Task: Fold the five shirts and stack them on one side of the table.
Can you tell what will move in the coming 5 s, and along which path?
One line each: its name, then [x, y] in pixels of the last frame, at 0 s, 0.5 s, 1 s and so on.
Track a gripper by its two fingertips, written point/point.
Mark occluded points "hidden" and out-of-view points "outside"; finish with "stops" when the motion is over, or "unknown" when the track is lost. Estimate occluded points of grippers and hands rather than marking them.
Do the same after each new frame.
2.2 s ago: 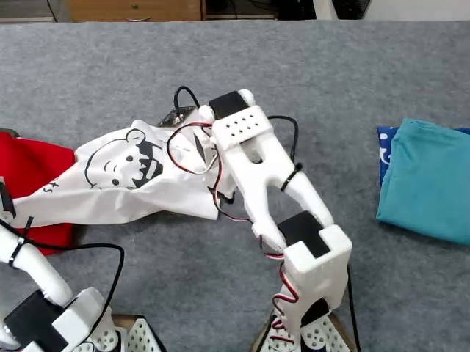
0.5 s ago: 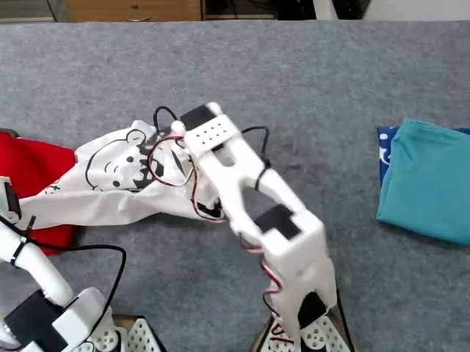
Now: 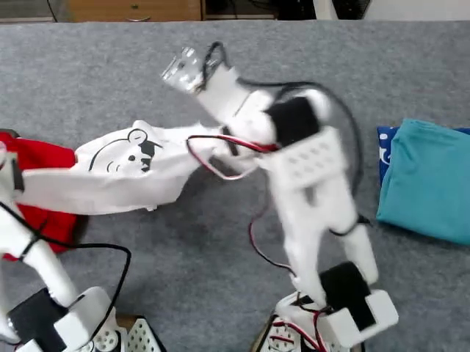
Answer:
white shirt with bear print: [128, 169] [181, 142] [217, 134] [253, 126] [264, 144] [257, 179] [251, 194] [246, 182] [239, 161] [228, 121] [228, 120]
left gripper: [16, 191]/[22, 186] [83, 114]/[90, 112] [80, 99]/[87, 97] [76, 84]/[85, 82] [54, 100]/[63, 99] [20, 137]/[28, 136] [25, 149]/[32, 148] [87, 123]/[94, 122] [118, 92]/[125, 91] [119, 42]/[126, 42] [118, 46]/[125, 47]
right gripper: [225, 148]/[220, 150] [247, 79]/[240, 84] [337, 53]/[329, 57] [428, 27]/[419, 31] [466, 62]/[457, 66] [468, 138]/[462, 144] [444, 162]/[439, 168] [380, 108]/[373, 112] [330, 62]/[323, 65] [316, 38]/[309, 40] [308, 35]/[301, 37]

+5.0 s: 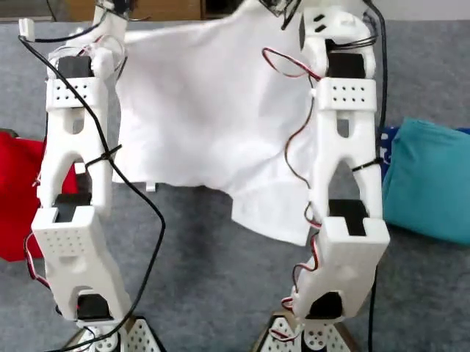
white shirt with bear print: [228, 120] [234, 142] [234, 153] [233, 159] stops
left gripper: [118, 46]/[125, 47] [117, 104]/[123, 107] [116, 136]/[121, 139] [115, 155]/[120, 158] [108, 156]/[120, 161] [96, 135]/[112, 142] [106, 125]/[118, 129] [116, 127]/[125, 129] [119, 126]/[127, 127] [124, 123]/[132, 125] [115, 128]/[123, 129]
right gripper: [308, 35]/[301, 37] [317, 70]/[311, 73] [322, 118]/[316, 121] [321, 173]/[315, 175] [322, 202]/[313, 206] [326, 183]/[315, 189] [303, 147]/[295, 151] [294, 130]/[287, 132] [294, 124]/[287, 127] [287, 119]/[281, 121] [298, 125]/[292, 127]

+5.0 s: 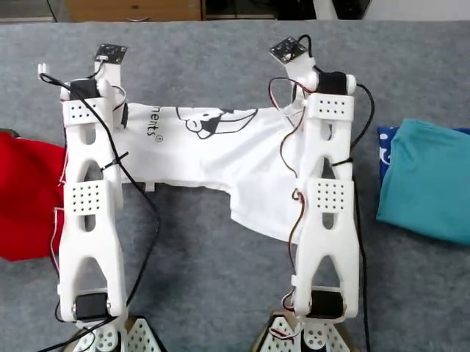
white shirt with bear print: [231, 159] [231, 159] [231, 159] [231, 159] [231, 159] [231, 159] [231, 159] [231, 159] [230, 158] [227, 155] [221, 149]
left gripper: [115, 128]/[123, 129] [105, 114]/[113, 115] [98, 84]/[107, 86] [163, 103]/[173, 106] [219, 154]/[228, 163] [269, 227]/[277, 246] [267, 227]/[274, 245] [265, 227]/[272, 243] [267, 227]/[271, 235] [265, 210]/[269, 215] [260, 183]/[265, 188]
right gripper: [298, 125]/[292, 127] [295, 117]/[289, 119] [315, 87]/[308, 89] [385, 58]/[375, 61] [414, 95]/[404, 98] [417, 177]/[407, 179] [418, 186]/[408, 187] [419, 194]/[408, 196] stops

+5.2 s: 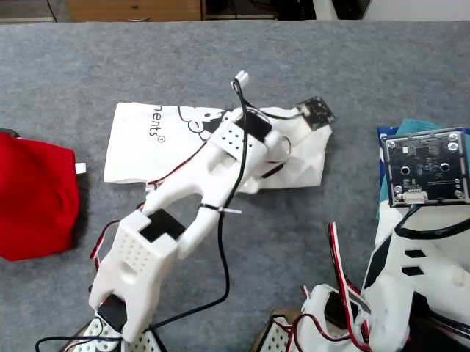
left gripper: [258, 172]/[263, 177] [251, 158]/[256, 164] [244, 150]/[251, 157] [236, 142]/[245, 149] [236, 137]/[245, 145] [236, 133]/[246, 142] [220, 167]/[232, 179] [212, 154]/[226, 163] [189, 137]/[204, 143] [117, 119]/[139, 121] [114, 137]/[138, 142]
right gripper: [419, 190]/[409, 191] [415, 198]/[405, 199] [413, 200]/[403, 201] [412, 201]/[401, 203] [411, 202]/[401, 203] [411, 202]/[401, 203] [411, 202]/[401, 203] [411, 202]/[401, 203] [411, 200]/[401, 202] [412, 196]/[402, 197] [412, 196]/[402, 197]

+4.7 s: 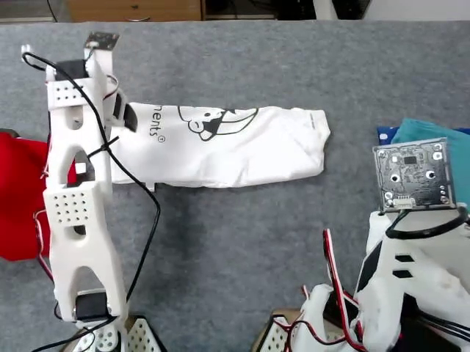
white shirt with bear print: [217, 145] [217, 145] [217, 145] [211, 146] [193, 145] [195, 143] [219, 145] [231, 145] [238, 144] [245, 144] [244, 146]
left gripper: [112, 129]/[135, 133] [115, 142]/[140, 149] [120, 142]/[141, 150] [121, 145]/[131, 150] [106, 140]/[112, 143] [110, 131]/[117, 134] [172, 145]/[179, 148] [212, 149]/[218, 152] [242, 148]/[248, 151] [272, 147]/[278, 150] [275, 151]/[286, 155]
right gripper: [412, 196]/[402, 197] [412, 196]/[402, 197] [412, 196]/[402, 197] [412, 196]/[402, 197] [412, 196]/[402, 197] [412, 196]/[402, 197] [410, 203]/[400, 205] [409, 207]/[399, 208] [408, 209]/[398, 211] stops

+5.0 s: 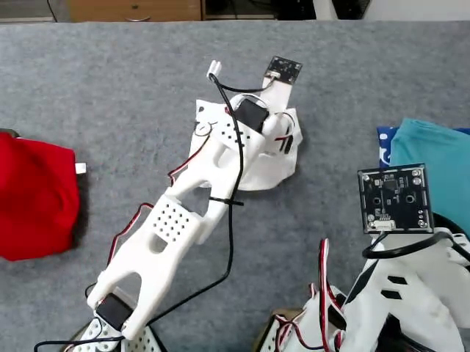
left gripper: [275, 151]/[286, 155] [274, 134]/[286, 138] [182, 112]/[195, 114] [95, 105]/[108, 105] [39, 148]/[52, 144] [28, 155]/[41, 151] [26, 159]/[38, 154] stops
right gripper: [407, 211]/[397, 213] [407, 211]/[397, 213] [392, 190]/[383, 190] [364, 165]/[356, 165] [300, 134]/[293, 135] [307, 129]/[300, 130] [279, 116]/[272, 118] [273, 114]/[266, 116] [275, 117]/[268, 119] [263, 116]/[257, 118] [252, 115]/[245, 117]

